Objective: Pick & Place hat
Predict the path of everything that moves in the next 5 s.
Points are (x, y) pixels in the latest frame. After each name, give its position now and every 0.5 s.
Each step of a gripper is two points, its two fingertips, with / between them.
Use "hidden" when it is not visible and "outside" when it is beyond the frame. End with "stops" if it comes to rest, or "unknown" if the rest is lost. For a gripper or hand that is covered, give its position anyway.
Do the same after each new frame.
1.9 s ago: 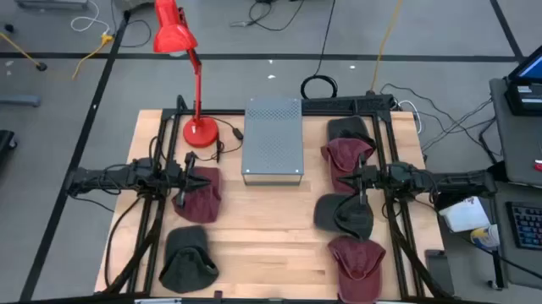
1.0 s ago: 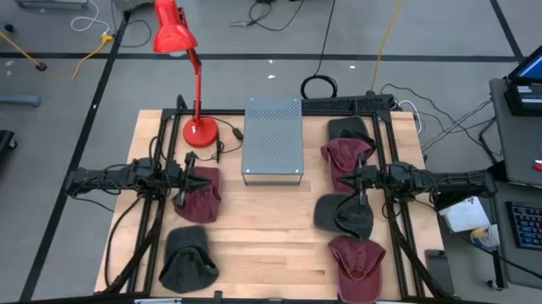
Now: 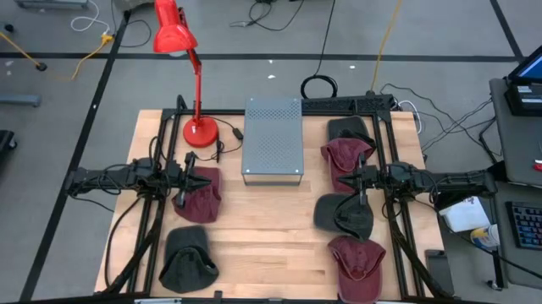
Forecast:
robot's left gripper: (211, 182)/(211, 184) (211, 182)/(211, 184) (211, 182)/(211, 184) (211, 182)/(211, 183) (210, 181)/(210, 182) (212, 170)/(212, 172) (229, 166)/(230, 167) (237, 173)/(238, 173) (214, 174)/(216, 175) (195, 172)/(199, 174) (186, 166)/(197, 171)

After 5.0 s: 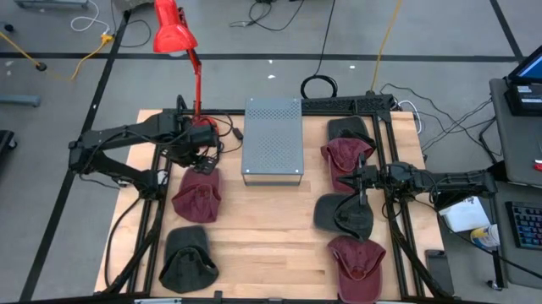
maroon baseball cap: (198, 196) (198, 196) (198, 196) (198, 196) (199, 197) (200, 197) (199, 195) (198, 194) (210, 192) (225, 190) (241, 190)
robot's left gripper: (186, 166)/(197, 171) (175, 166)/(186, 170) (176, 169)/(187, 173) (179, 176)/(189, 178) (183, 175)/(193, 177) (189, 177)/(189, 177) (191, 177)/(191, 177) (186, 172)/(186, 172) (185, 171)/(185, 171) (202, 172)/(202, 172) (222, 163)/(222, 163)

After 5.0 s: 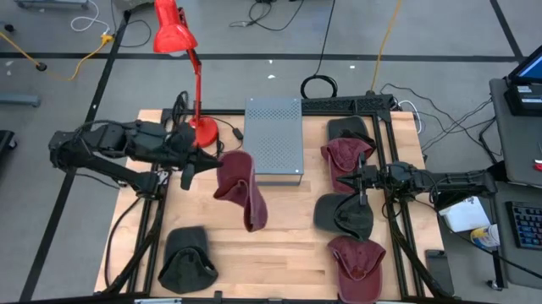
maroon baseball cap: (241, 190) (255, 200) (268, 198) (273, 182) (269, 171) (261, 168) (250, 166) (238, 161) (235, 139) (243, 118) (245, 114)
robot's left gripper: (222, 163)/(222, 163) (228, 166)/(228, 166) (244, 164)/(244, 164) (247, 148)/(247, 148) (244, 136)/(244, 136) (238, 126)/(238, 126) (226, 124)/(226, 124) (215, 117)/(215, 117) (213, 99)/(213, 99) (215, 86)/(215, 86) (218, 83)/(218, 83)
robot's right gripper: (335, 181)/(335, 181) (335, 181)/(335, 181) (338, 175)/(338, 175) (344, 167)/(344, 166) (348, 157)/(348, 157) (357, 149)/(355, 144) (344, 149)/(336, 144) (327, 140)/(322, 128) (311, 148)/(309, 127) (296, 154)/(302, 128) (287, 152)/(298, 128)

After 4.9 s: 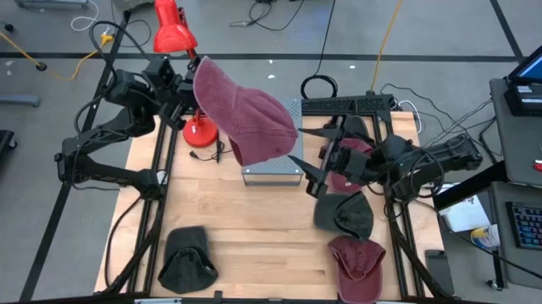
maroon baseball cap: (245, 114) (248, 116) (252, 119) (267, 132) (303, 143) (309, 134) (290, 114) (283, 84) (279, 78) (277, 89) (275, 100)
robot's left gripper: (217, 83)/(217, 83) (220, 85)/(220, 85) (221, 86)/(221, 86) (229, 103)/(222, 110) (238, 112)/(236, 118) (230, 119)/(229, 123) (223, 119)/(221, 123) (222, 125)/(219, 129) stops
robot's right gripper: (290, 155)/(299, 130) (285, 150)/(296, 128) (292, 138)/(294, 135) (318, 123)/(320, 120) (324, 122)/(326, 119) (319, 115)/(321, 113) (291, 87)/(293, 85) (281, 54)/(282, 53) (280, 54)/(281, 53) (278, 69)/(279, 67) (273, 85)/(274, 84)

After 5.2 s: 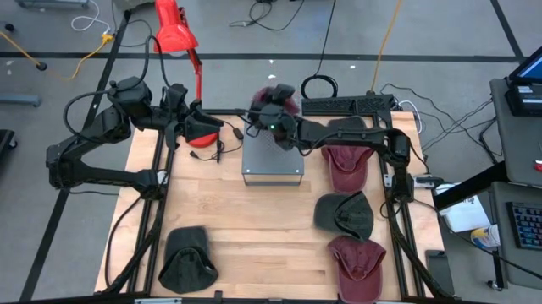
maroon baseball cap: (274, 105) (271, 107) (271, 110) (271, 117) (271, 126) (272, 125) (273, 125) (275, 127) (275, 127) (275, 124) (274, 117)
robot's right gripper: (267, 90)/(268, 89) (268, 102)/(269, 100) (272, 112)/(273, 110) (268, 119)/(271, 113) (268, 121)/(275, 110) (271, 123)/(279, 112) (277, 126)/(285, 114) (282, 139)/(289, 127) (276, 160)/(280, 147) (271, 158)/(271, 145) (261, 145)/(262, 131)

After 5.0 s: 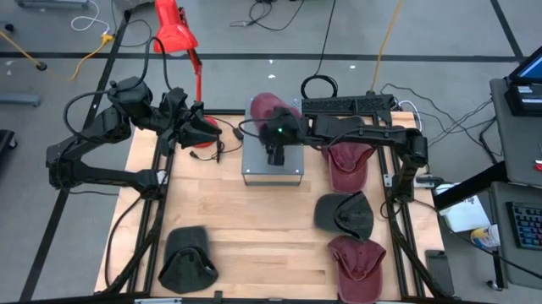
robot's left gripper: (220, 133)/(215, 139) (220, 132)/(216, 138) (230, 103)/(233, 106) (242, 104)/(248, 103) (241, 106)/(249, 106) (242, 109)/(250, 108) (245, 115)/(252, 114) (244, 112)/(251, 112) (247, 111)/(254, 111) (244, 105)/(251, 104) (247, 110)/(253, 112)
robot's right gripper: (261, 145)/(262, 131) (263, 117)/(270, 106) (286, 82)/(295, 74) (294, 74)/(304, 66) (292, 87)/(300, 78) (291, 95)/(298, 86) (289, 101)/(295, 92) (282, 114)/(288, 105) (282, 115)/(288, 105) (286, 115)/(290, 103) (278, 149)/(277, 135)

